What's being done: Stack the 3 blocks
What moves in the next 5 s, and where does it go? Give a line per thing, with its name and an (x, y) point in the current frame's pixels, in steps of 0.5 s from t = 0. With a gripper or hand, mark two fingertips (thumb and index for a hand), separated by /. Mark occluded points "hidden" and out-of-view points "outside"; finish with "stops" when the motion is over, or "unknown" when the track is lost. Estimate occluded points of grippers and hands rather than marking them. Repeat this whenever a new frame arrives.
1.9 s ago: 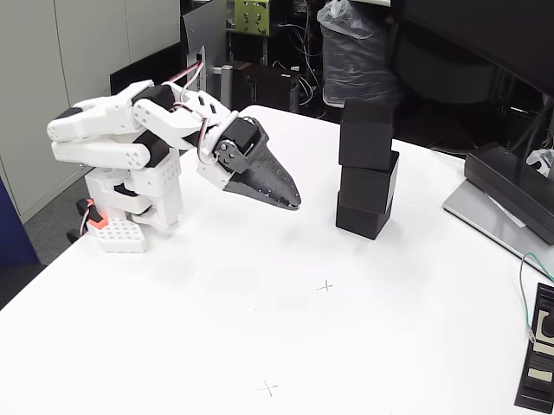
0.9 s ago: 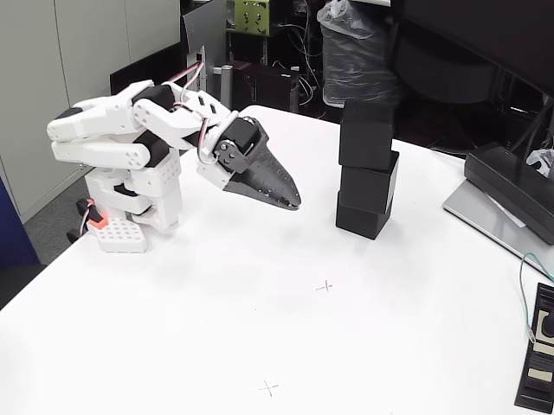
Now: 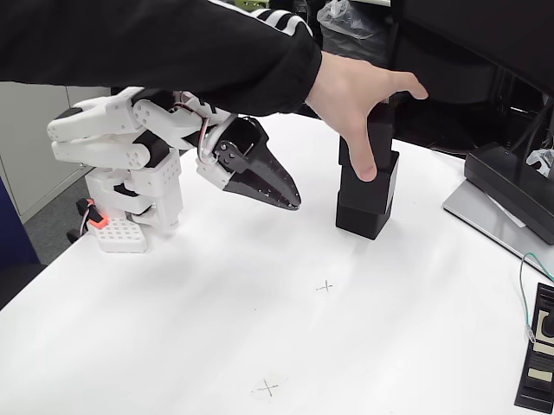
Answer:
black cube: (366, 135) (383, 147) (332, 232) (340, 230) (285, 330) (262, 370) stops
black cube: (369, 180) (389, 195) (326, 270) stops
human hand: (368, 179)/(425, 97) (377, 195)/(447, 137) (315, 277)/(365, 245) (321, 277)/(382, 243) (276, 373)/(334, 342) (135, 283)/(212, 234) outside outside outside outside outside

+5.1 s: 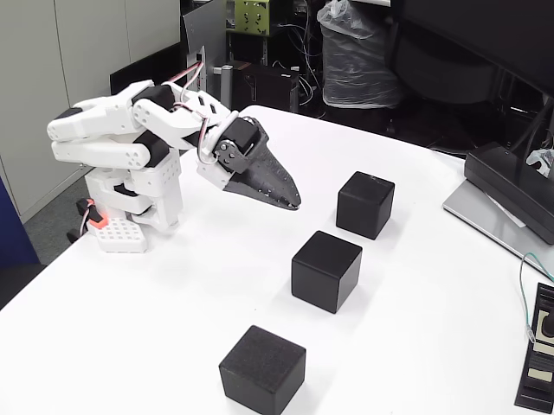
robot gripper: (297, 208)/(299, 203) (296, 209)/(301, 203) (285, 201)/(314, 167) (286, 185)/(324, 152) (287, 170)/(334, 138) (289, 167)/(344, 140) (292, 214)/(352, 210) (293, 242)/(353, 245) (296, 248)/(357, 252) stops

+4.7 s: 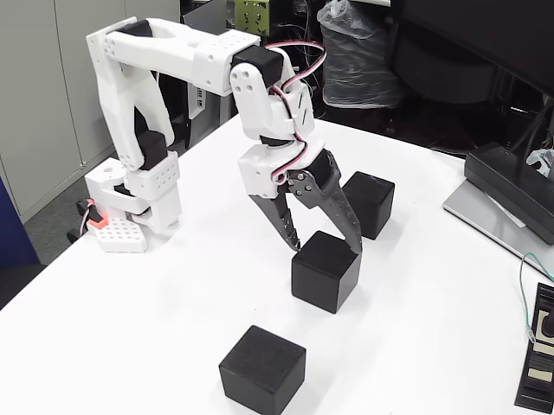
black cube: (326, 271) (326, 271) (326, 271) (326, 271) (326, 271) (324, 270) (326, 265) (339, 246) (352, 226) (383, 169) (377, 149)
robot gripper: (299, 250)/(359, 252) (296, 245)/(356, 248) (292, 241)/(353, 244) (290, 237)/(354, 240) (288, 243)/(365, 247) (287, 258)/(363, 270) (297, 255)/(363, 271) (308, 236)/(377, 250) (319, 217)/(392, 229) (352, 171)/(420, 161) (348, 151)/(410, 141)

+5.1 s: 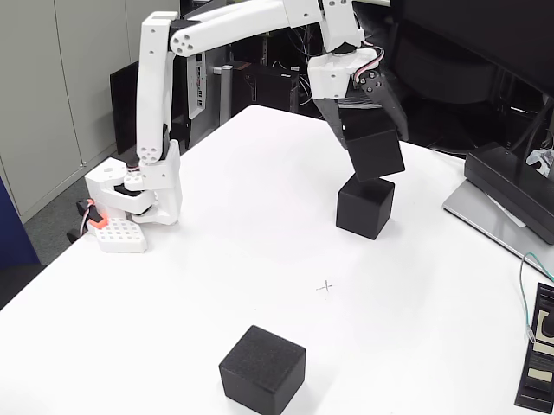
black cube: (262, 370) (262, 370) (262, 370) (262, 370) (262, 370) (262, 370) (262, 370) (262, 370) (262, 370) (249, 365) (241, 361)
black cube: (373, 147) (364, 158) (363, 163) (365, 164) (368, 167) (371, 169) stops
robot gripper: (345, 149)/(406, 140) (337, 160)/(395, 154) (336, 165)/(394, 160) (339, 167)/(399, 160) (342, 167)/(407, 158) (346, 168)/(420, 156) (311, 216)/(399, 210) (265, 295)/(351, 311) (228, 341)/(311, 372) (212, 356)/(290, 390) (209, 358)/(284, 391)

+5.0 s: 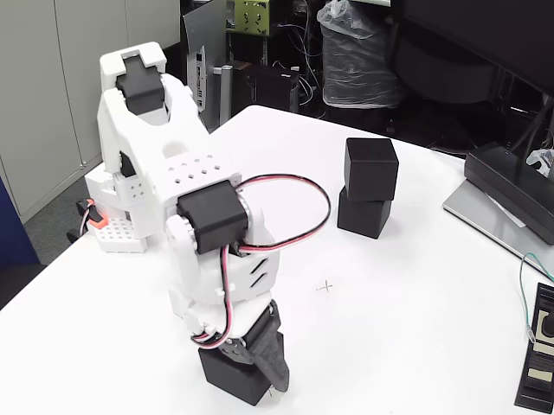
black cube: (241, 361) (256, 337) (310, 234) (364, 131) (369, 109) (365, 110) (367, 123) (374, 130) (377, 132) stops
robot gripper: (209, 358)/(284, 391) (220, 328)/(307, 364) (278, 240)/(364, 243) (337, 153)/(421, 121) (345, 129)/(415, 101) (341, 127)/(406, 106) (342, 137)/(408, 122) (344, 141)/(418, 122) (341, 118)/(420, 80) (324, 88)/(389, 44) (285, 70)/(324, 41)

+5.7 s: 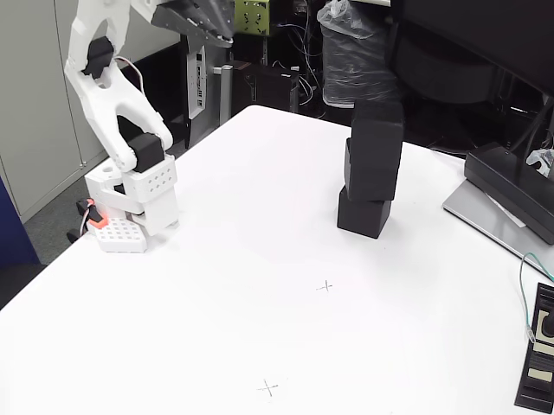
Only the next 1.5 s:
robot gripper: (230, 45)/(233, 37) (252, 100)/(255, 93) (274, 155)/(277, 149) (296, 210)/(299, 205)

